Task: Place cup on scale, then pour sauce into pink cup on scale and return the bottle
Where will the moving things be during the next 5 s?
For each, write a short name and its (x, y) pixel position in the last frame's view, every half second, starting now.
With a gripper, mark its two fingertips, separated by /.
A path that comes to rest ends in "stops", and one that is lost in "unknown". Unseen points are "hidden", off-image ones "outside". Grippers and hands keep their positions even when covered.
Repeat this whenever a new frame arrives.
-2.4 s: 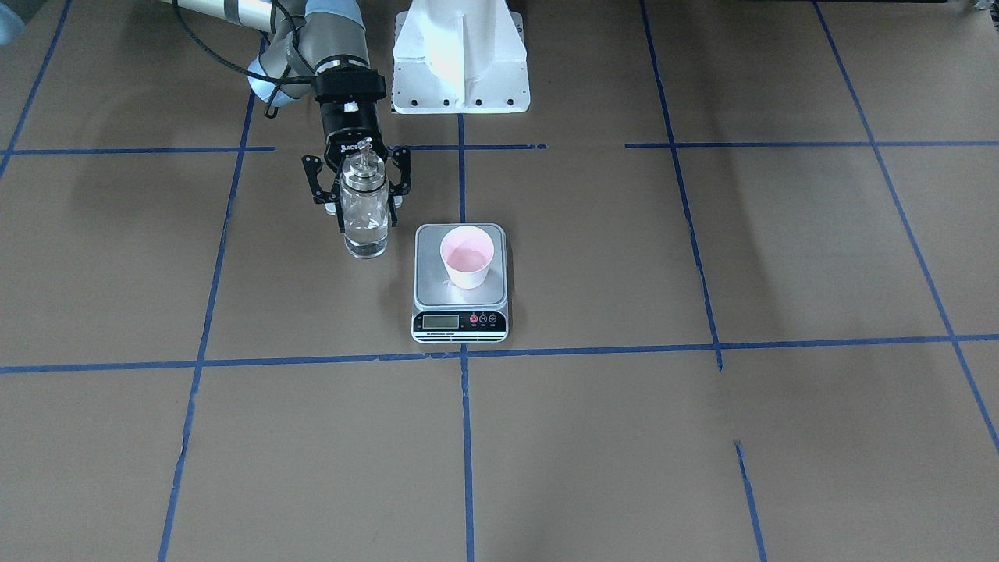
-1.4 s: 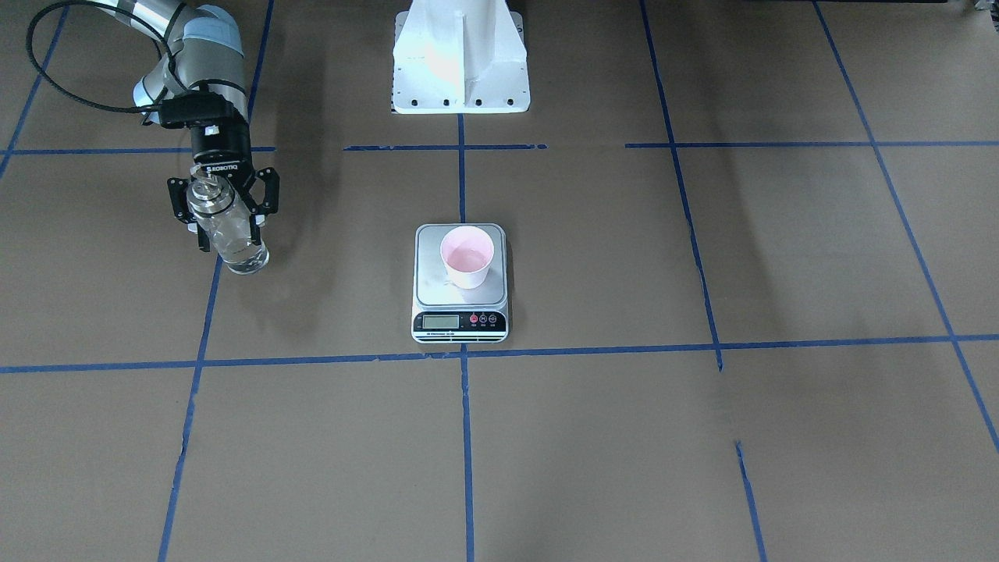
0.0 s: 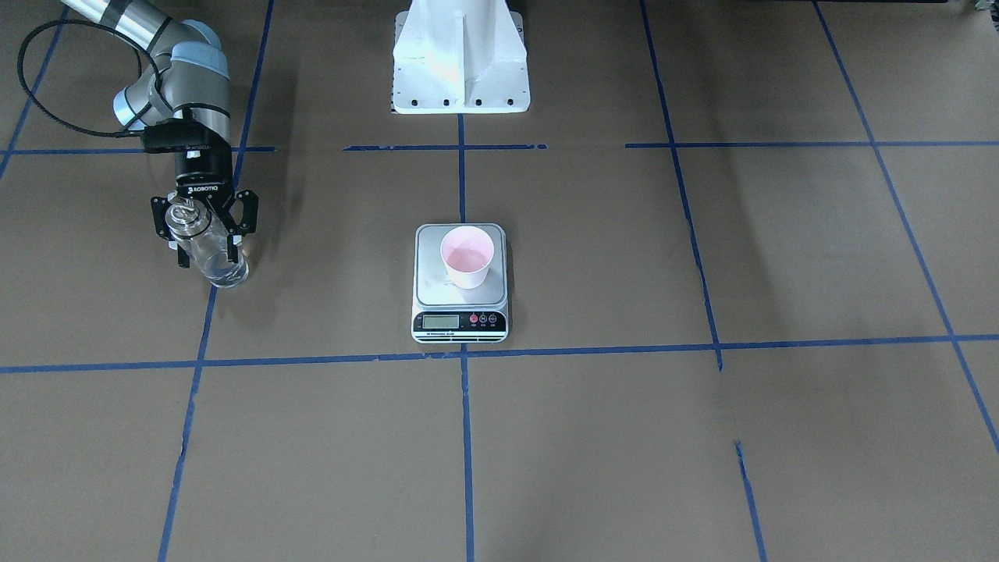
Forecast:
black two-finger gripper: (184, 265)/(234, 259) (192, 267)/(242, 261) (194, 267)/(242, 260) (190, 266)/(244, 258) (185, 265)/(246, 257) (180, 261)/(248, 253) (177, 244)/(245, 238) (174, 228)/(243, 223) (165, 216)/(229, 207) (141, 217)/(202, 203) (106, 230)/(168, 213)

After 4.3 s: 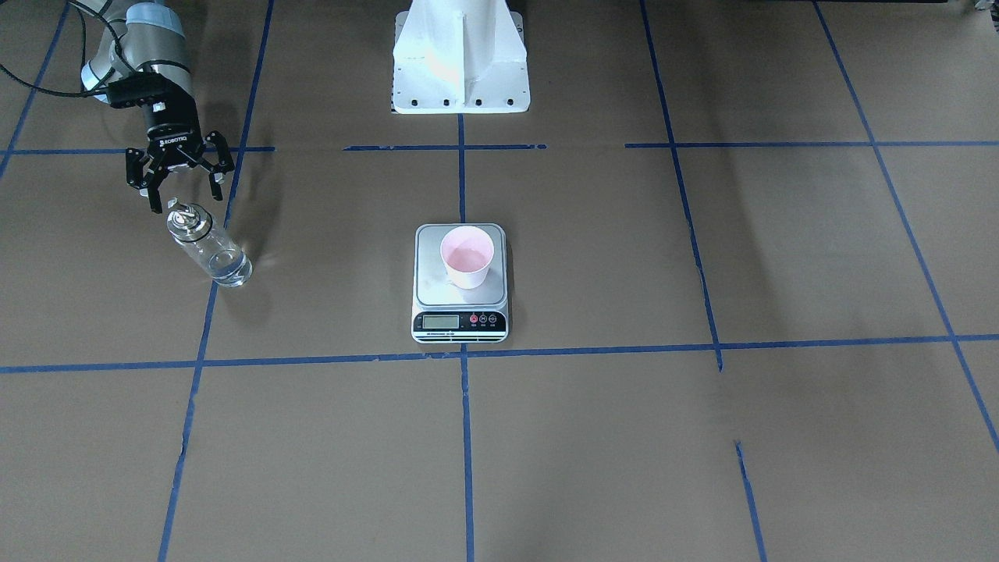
black two-finger gripper: (158, 211)/(219, 198) (123, 224)/(185, 208) (98, 233)/(161, 215) outside outside outside outside outside outside outside outside

